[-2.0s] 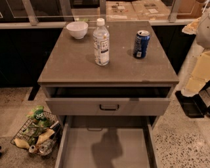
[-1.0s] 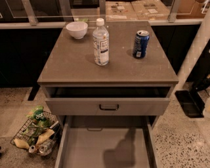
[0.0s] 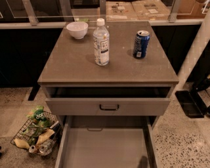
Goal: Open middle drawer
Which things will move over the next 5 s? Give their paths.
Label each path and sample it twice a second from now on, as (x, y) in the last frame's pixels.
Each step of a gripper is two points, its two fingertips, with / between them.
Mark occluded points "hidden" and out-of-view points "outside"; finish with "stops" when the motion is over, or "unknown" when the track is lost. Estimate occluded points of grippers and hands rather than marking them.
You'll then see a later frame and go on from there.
robot gripper: outside outside (203, 117)/(206, 121) (198, 132)/(200, 137) (191, 146)/(192, 150) (186, 154)/(186, 158) (184, 156)/(185, 159) (181, 164)/(183, 166) outside outside outside

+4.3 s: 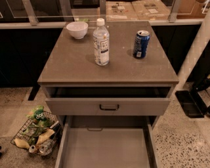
gray drawer with black handle: (107, 148) (107, 148) (107, 148) (107, 148) (107, 148) (107, 147) (107, 144) (107, 141) (107, 138) (107, 136) (107, 133)
robot gripper: outside outside outside outside outside outside outside (132, 167)/(134, 167) (129, 165)/(131, 167) (129, 160)/(130, 163) (128, 154)/(128, 158)

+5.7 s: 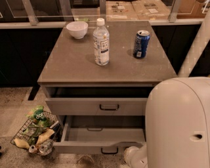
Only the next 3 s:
gray drawer with black handle: (107, 130) (107, 128) (107, 126) (107, 124) (107, 122) (107, 120) (107, 119)
robot gripper: (126, 149)/(126, 153) (125, 146)/(126, 149) (125, 142)/(126, 146) (126, 139)/(126, 142) (126, 134)/(127, 137) (125, 131)/(126, 134) (125, 130)/(126, 133)

